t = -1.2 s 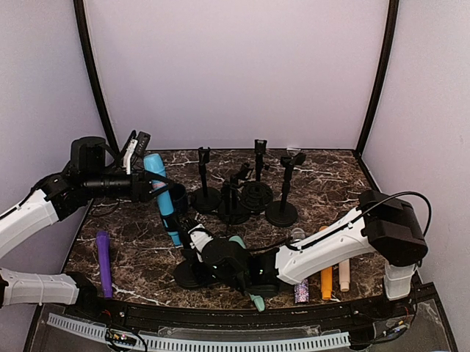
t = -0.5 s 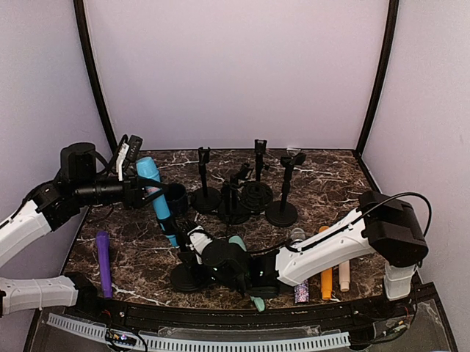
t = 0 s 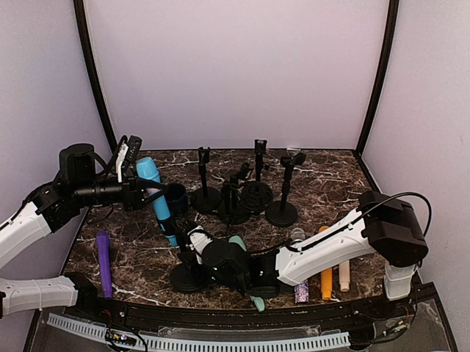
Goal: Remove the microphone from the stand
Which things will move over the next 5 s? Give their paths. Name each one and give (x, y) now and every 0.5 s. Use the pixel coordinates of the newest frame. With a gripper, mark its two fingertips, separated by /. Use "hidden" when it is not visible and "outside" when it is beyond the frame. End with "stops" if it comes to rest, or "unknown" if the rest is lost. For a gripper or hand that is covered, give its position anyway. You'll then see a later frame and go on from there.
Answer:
blue microphone: (157, 199) (159, 197) (159, 194) (159, 194) (157, 190) (157, 189) (156, 188) (156, 185) (152, 174) (133, 170) (122, 187)
black microphone stand: (184, 261) (184, 259) (184, 257) (184, 257) (182, 257) (182, 256) (181, 256) (181, 256) (184, 258) (190, 254) (196, 244)
left gripper: (167, 188)/(162, 183) (170, 185)/(164, 180) (170, 181)/(165, 177) (170, 180)/(165, 176) (169, 178)/(164, 174) (168, 176)/(163, 172) (168, 175)/(163, 170) (168, 172)/(162, 168) (163, 160)/(157, 157) (144, 154)/(139, 151) (133, 170)/(127, 167)
right gripper: (181, 257)/(189, 252) (181, 254)/(189, 249) (180, 253)/(188, 247) (180, 253)/(188, 247) (178, 251)/(186, 246) (178, 251)/(186, 246) (178, 251)/(186, 246) (177, 250)/(185, 245) (180, 253)/(188, 248) (186, 248)/(194, 243) (192, 239)/(200, 234)

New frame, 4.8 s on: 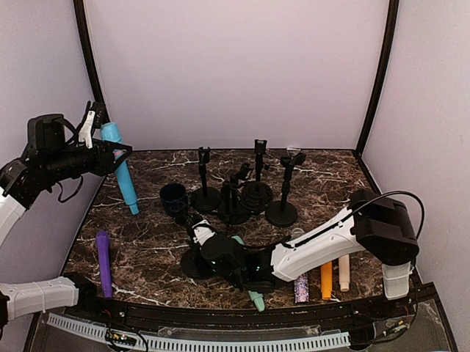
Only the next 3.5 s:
blue microphone: (120, 166) (126, 233) (131, 260) (132, 267) (133, 271) stops
black microphone stand: (194, 251) (201, 230) (198, 227) stops
left gripper: (131, 150)/(126, 147) (137, 216)/(129, 210) (122, 242)/(138, 239) (121, 252)/(138, 249) (118, 254)/(137, 249) (116, 226)/(131, 215) (122, 186)/(118, 171) (108, 182)/(103, 167)
right gripper: (190, 245)/(198, 240) (196, 226)/(204, 221) (193, 224)/(201, 219) (192, 229)/(200, 223) (190, 234)/(201, 228) (197, 223)/(207, 214) (248, 191)/(245, 179) (334, 181)/(337, 166)

